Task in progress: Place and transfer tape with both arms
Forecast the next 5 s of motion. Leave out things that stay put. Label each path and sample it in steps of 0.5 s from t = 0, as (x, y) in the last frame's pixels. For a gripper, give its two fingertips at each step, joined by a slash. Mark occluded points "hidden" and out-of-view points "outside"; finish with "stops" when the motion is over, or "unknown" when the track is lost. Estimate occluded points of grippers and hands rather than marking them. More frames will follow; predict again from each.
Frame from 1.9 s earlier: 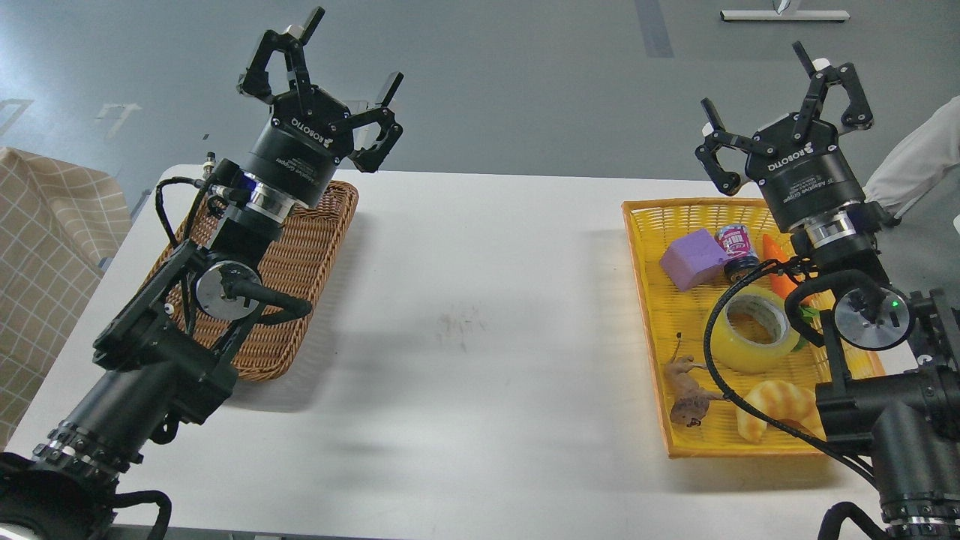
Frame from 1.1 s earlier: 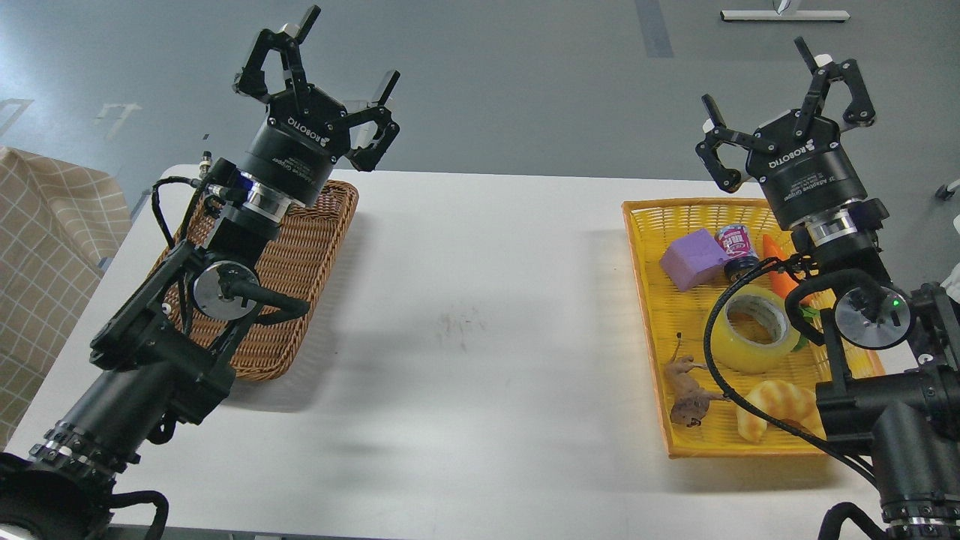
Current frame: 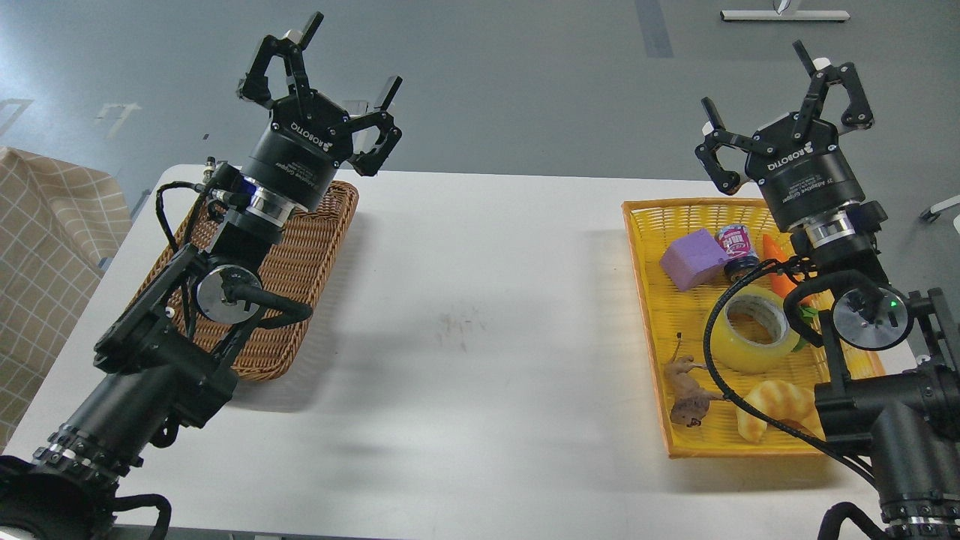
robot's left gripper: (317, 18)/(390, 74) (320, 18)/(393, 75) (314, 14)/(388, 70) (313, 10)/(388, 67) (311, 8)/(386, 65) (306, 7)/(382, 64) stops
robot's right gripper: (799, 44)/(714, 94) (801, 42)/(715, 93) (754, 62)/(702, 131) (697, 136)/(706, 186) (735, 212)/(783, 231) (752, 260)/(813, 257) (759, 292)/(819, 289) (746, 319)/(799, 316) (752, 324)/(796, 322) (774, 334)/(774, 334) (773, 305)/(773, 305)

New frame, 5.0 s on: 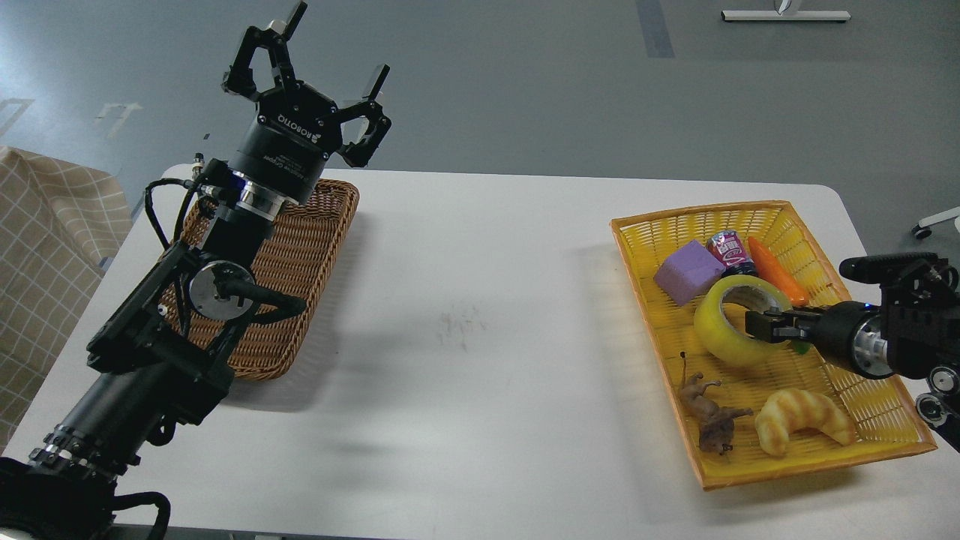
yellow tape roll: (742, 320) (728, 234) (578, 228) (514, 269) (491, 292) (500, 304) (503, 307) stops
robot's right gripper: (773, 304)/(773, 304) (744, 216)/(744, 216) (590, 221)/(590, 221) (525, 258)/(525, 258) (499, 284)/(499, 284) (522, 290)/(522, 290) (523, 294)/(523, 294) (502, 304)/(548, 284) (490, 267)/(542, 251) (542, 150)/(597, 148) (686, 2)/(704, 58)

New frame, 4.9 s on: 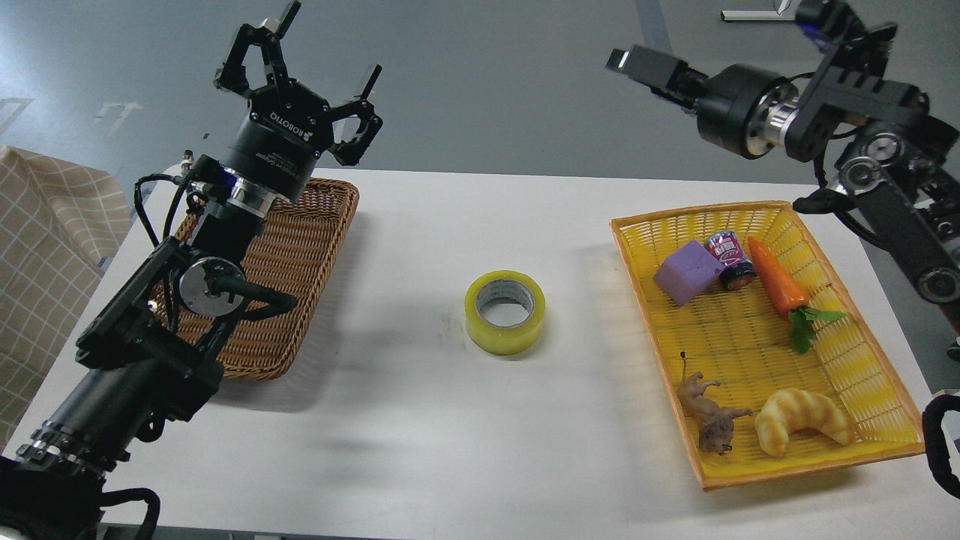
robot's left gripper: (295, 6)/(370, 63) (290, 2)/(365, 61) (292, 2)/(364, 63) (299, 12)/(369, 72) (326, 36)/(385, 98) (407, 83)/(409, 130) (495, 163)/(459, 165) (493, 243)/(448, 212) (494, 253)/(445, 224) (511, 256)/(459, 233) (511, 283)/(461, 259)
robot's right gripper: (648, 23)/(680, 67) outside/(788, 38) (901, 12)/(805, 68) (862, 69)/(774, 115) (867, 88)/(780, 135) (893, 97)/(805, 146) (894, 108)/(808, 156) (888, 117)/(804, 164) (887, 125)/(803, 171) (886, 129)/(803, 174) (885, 134)/(803, 179)

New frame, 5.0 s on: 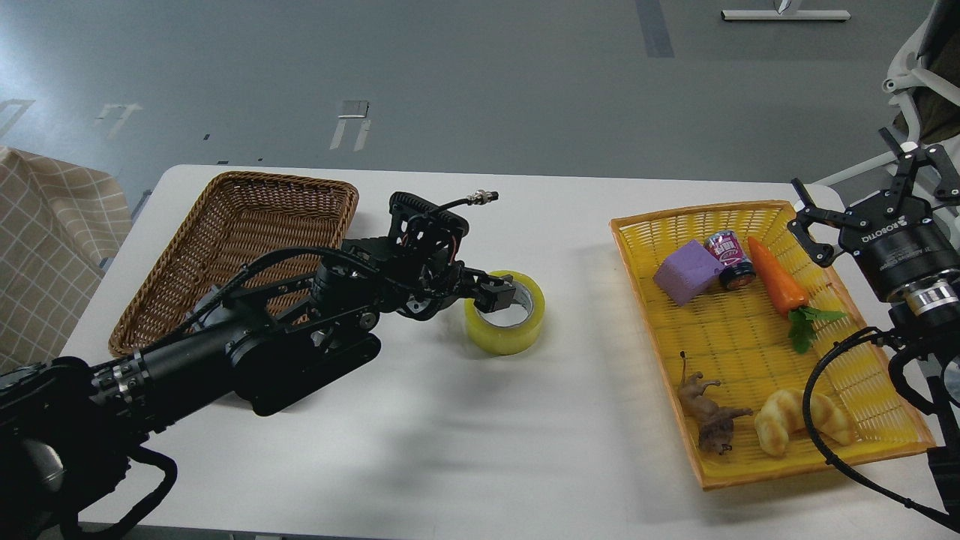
yellow tape roll: (504, 312) (504, 312) (504, 312) (514, 315) (476, 229) (364, 176) (261, 191) (240, 252) (241, 277) stops
robot's left gripper: (511, 284)/(461, 259) (501, 287)/(466, 271) (487, 290)/(487, 290) (489, 288)/(489, 288) (435, 178)/(435, 178) (292, 128)/(292, 128) (215, 185)/(215, 185) (209, 240)/(209, 240) (205, 263)/(205, 263) (231, 262)/(176, 261) (231, 168)/(180, 183)

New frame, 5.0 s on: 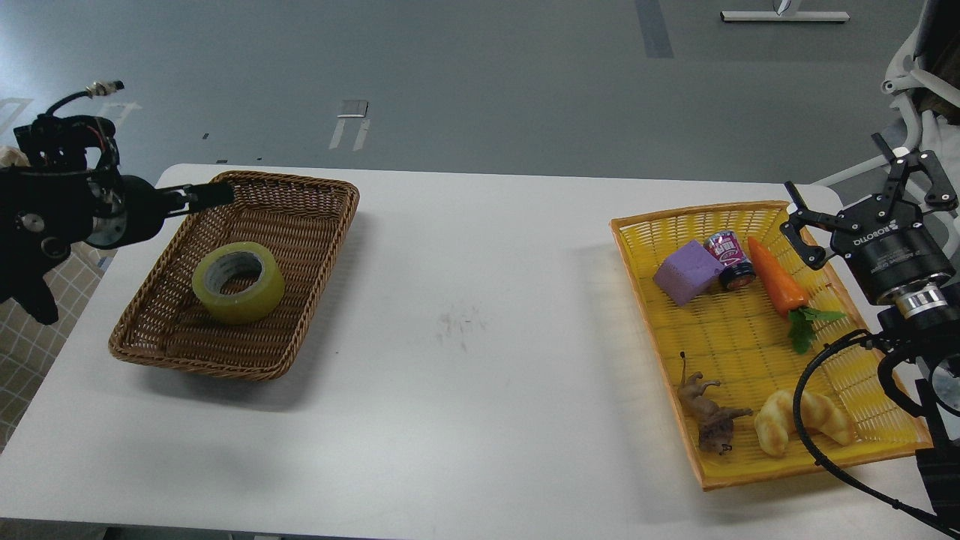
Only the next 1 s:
robot's left gripper: (234, 152)/(184, 170) outside/(250, 13) outside/(294, 31)
robot's right gripper: (879, 137)/(797, 180) (886, 120)/(801, 164) (889, 108)/(803, 154)

